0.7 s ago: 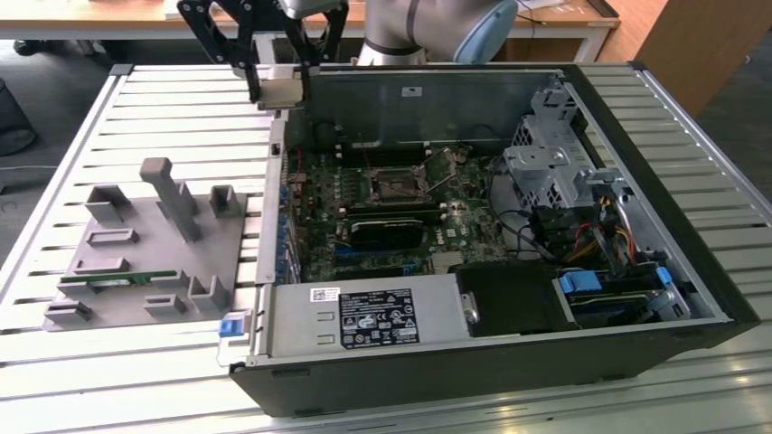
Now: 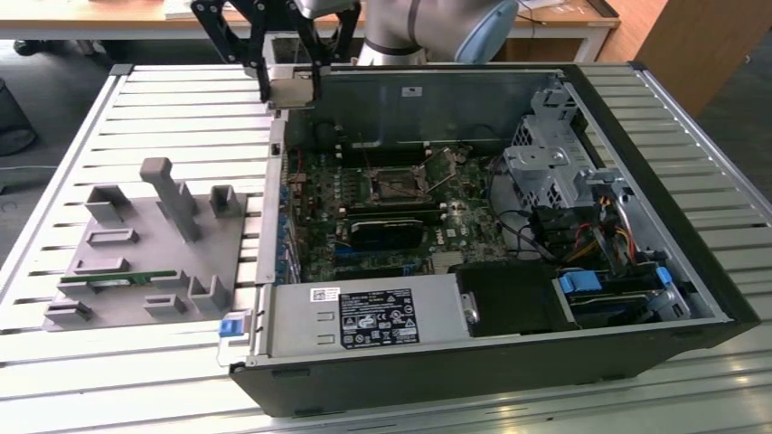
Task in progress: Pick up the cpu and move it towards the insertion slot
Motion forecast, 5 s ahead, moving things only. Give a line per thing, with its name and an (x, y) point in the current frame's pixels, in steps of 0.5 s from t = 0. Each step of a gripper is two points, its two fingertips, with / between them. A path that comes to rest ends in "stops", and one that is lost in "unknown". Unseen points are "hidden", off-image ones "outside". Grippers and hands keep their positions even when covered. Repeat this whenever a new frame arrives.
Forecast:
silver CPU chip: (291, 93) (298, 93) (305, 93) (312, 92) (319, 92) (326, 91) (332, 90) (339, 89) (344, 85) (349, 82) (353, 79)
black robot gripper: (265, 99)/(317, 96) (273, 99)/(324, 96) (280, 99)/(331, 96) (287, 98)/(338, 96) (294, 98)/(345, 96) (301, 97)/(352, 95) (308, 96)/(358, 94) (315, 94)/(364, 92) (320, 90)/(369, 89) (325, 87)/(374, 86) (330, 84)/(379, 84)

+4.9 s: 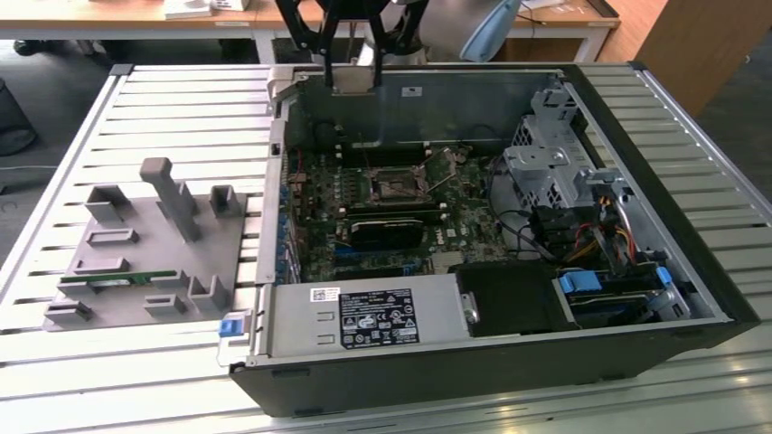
silver CPU chip: (352, 80) (358, 78) (364, 77) (369, 75) (373, 72) (377, 69) (380, 67) (382, 64) (387, 64) (392, 63) (397, 63)
black robot gripper: (329, 84)/(378, 84) (335, 83)/(383, 83) (340, 82)/(389, 81) (345, 80)/(394, 78) (349, 77)/(397, 75) (353, 74)/(400, 73) (356, 71)/(403, 70) (359, 69)/(406, 68) (364, 68)/(410, 67) (369, 68)/(415, 67) (374, 68)/(420, 67)

